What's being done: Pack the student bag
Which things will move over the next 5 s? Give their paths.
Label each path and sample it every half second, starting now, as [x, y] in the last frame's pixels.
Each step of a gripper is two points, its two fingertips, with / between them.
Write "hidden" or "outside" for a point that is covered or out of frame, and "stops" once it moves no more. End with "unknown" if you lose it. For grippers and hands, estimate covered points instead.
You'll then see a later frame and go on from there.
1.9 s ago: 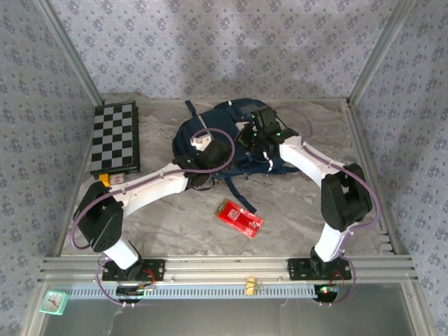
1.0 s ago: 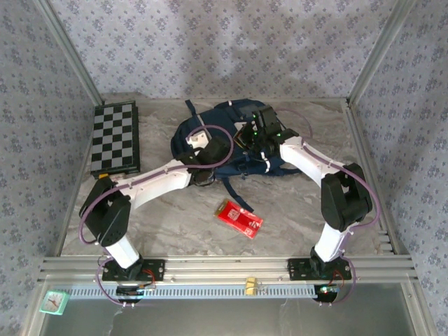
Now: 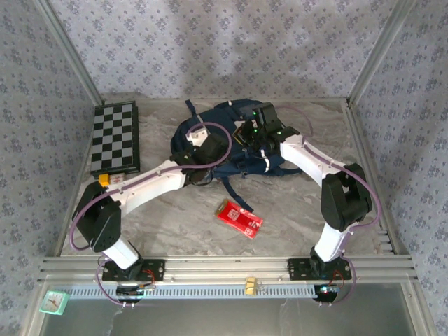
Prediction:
navy blue backpack: [230, 139] [230, 139] [230, 138] [231, 139] [234, 139] [236, 138] [234, 138] [234, 138] [246, 142] stops
robot's left gripper: [204, 158]/[222, 151] [214, 158]/[224, 155] [220, 154]/[220, 154] [215, 154]/[215, 154] [208, 154]/[208, 154] [237, 161]/[237, 161] [236, 162]/[237, 162] [228, 162]/[228, 162] [211, 160]/[211, 160] [219, 162]/[219, 162] [219, 161]/[219, 161]
robot's right gripper: [236, 136]/[236, 136] [236, 135]/[236, 136] [236, 135]/[236, 135] [236, 135]/[236, 135] [241, 132]/[241, 132] [250, 124]/[258, 131] [242, 141]/[246, 146] [246, 146]/[246, 146] [270, 137]/[270, 137] [263, 142]/[271, 151] [261, 148]/[263, 150]

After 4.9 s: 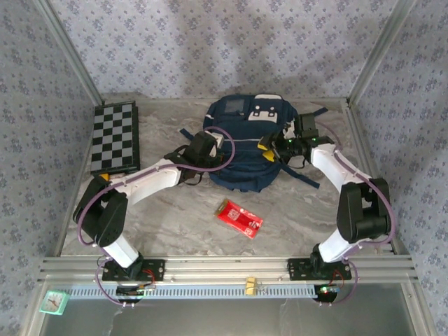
navy blue backpack: [249, 141] [244, 138] [244, 132] [244, 132] [244, 132] [244, 132] [239, 133] [231, 135] [225, 136] stops
robot's left gripper: [219, 161]/[220, 161] [222, 165]/[223, 165] [224, 169]/[225, 169] [207, 157]/[211, 158] [224, 153]/[231, 155] [228, 156]/[231, 156] [217, 156]/[217, 156] [213, 167]/[213, 167] [196, 161]/[197, 161] [193, 170]/[205, 170] [201, 204]/[212, 199]
robot's right gripper: [259, 145]/[264, 153] [262, 142]/[262, 142] [267, 130]/[267, 131] [267, 131]/[267, 131] [266, 130]/[266, 130] [266, 129]/[266, 130] [260, 128]/[260, 129] [247, 128]/[248, 128] [247, 130]/[247, 130] [256, 143]/[267, 149] [257, 196]/[270, 199]

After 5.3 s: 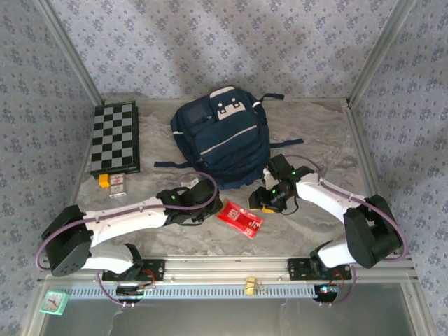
navy blue backpack: [224, 136] [224, 136] [224, 136] [224, 136] [224, 136] [224, 136] [225, 137] [226, 139] [228, 141] [228, 143] [228, 146]
red stationery packet: [239, 218] [239, 218] [239, 219] [242, 214] [246, 209] [256, 198] [268, 181] [265, 167] [262, 154] [251, 146] [237, 141]
robot's left gripper: [209, 210]/[218, 204] [217, 216]/[222, 213] [218, 217]/[220, 216] [217, 218]/[218, 217] [215, 218]/[218, 216] [197, 164]/[208, 164] [213, 150]/[224, 158] [212, 138]/[220, 143] [221, 137]/[221, 137] [230, 136]/[230, 136] [227, 135]/[227, 135]
robot's right gripper: [251, 208]/[263, 210] [251, 213]/[263, 215] [245, 217]/[256, 218] [240, 219]/[247, 221] [244, 220]/[244, 220] [269, 199]/[269, 199] [278, 186]/[279, 186] [279, 181]/[279, 181] [274, 164]/[275, 164] [253, 143]/[253, 143] [238, 135]/[245, 140]

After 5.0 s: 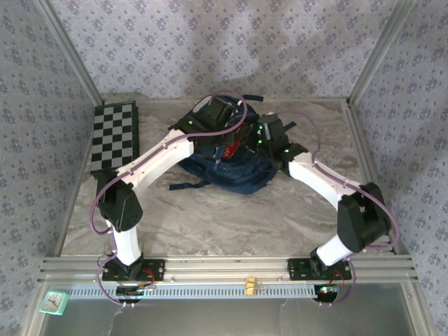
robot's left gripper: [227, 134]/[227, 134] [228, 136]/[228, 136] [211, 144]/[222, 143] [177, 172]/[188, 162] [196, 165]/[202, 156] [211, 164]/[217, 156] [216, 159]/[217, 158] [221, 155]/[221, 154] [225, 155]/[225, 154] stops
robot's right gripper: [239, 134]/[246, 139] [259, 121]/[262, 124] [261, 124]/[268, 129] [239, 155]/[249, 159] [240, 158]/[249, 162] [239, 157]/[248, 162] [241, 159]/[250, 163] [233, 173]/[247, 175] [232, 167]/[242, 168] [233, 171]/[241, 172] [234, 169]/[239, 170]

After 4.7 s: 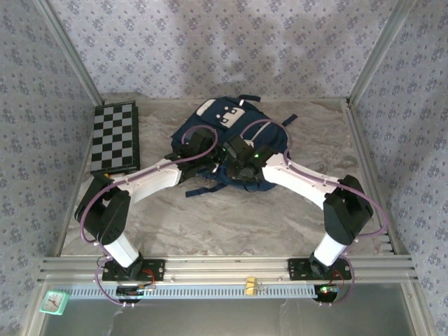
navy blue backpack: [231, 144] [231, 144] [230, 145] [224, 145] [224, 145] [224, 145] [223, 146] [221, 147] [222, 148] stops
robot's left gripper: [227, 154]/[227, 153] [226, 153]/[226, 152] [222, 153]/[222, 152] [203, 149]/[203, 148] [203, 148]/[203, 148] [203, 148]/[203, 148] [203, 148]/[203, 148] [196, 143]/[197, 143] [182, 147]/[189, 138] [194, 174]/[199, 163] [200, 166]/[203, 158]
robot's right gripper: [234, 170]/[241, 171] [236, 169]/[239, 169] [241, 170]/[241, 170] [256, 172]/[256, 172] [225, 167]/[235, 165] [225, 168]/[230, 167] [236, 165]/[236, 165] [231, 166]/[231, 166] [215, 169]/[215, 169] stops

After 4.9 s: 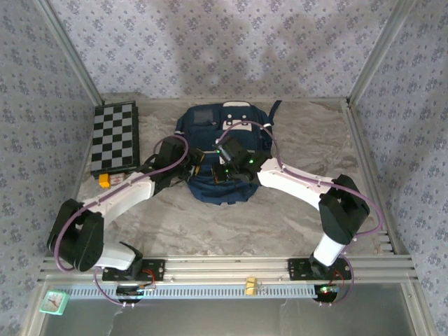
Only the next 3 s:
navy blue backpack: [223, 150] [223, 150] [222, 150] [216, 149] [214, 146] stops
robot's left gripper: [199, 165]/[202, 156] [200, 162]/[200, 161] [190, 160]/[190, 159] [180, 150]/[181, 150] [172, 148]/[177, 145] [113, 170]/[134, 159] [117, 174]/[141, 168]
robot's right gripper: [216, 172]/[217, 172] [219, 171]/[219, 171] [242, 167]/[242, 167] [245, 160]/[245, 160] [245, 153]/[255, 150] [307, 160]/[333, 167] [302, 161]/[326, 163]

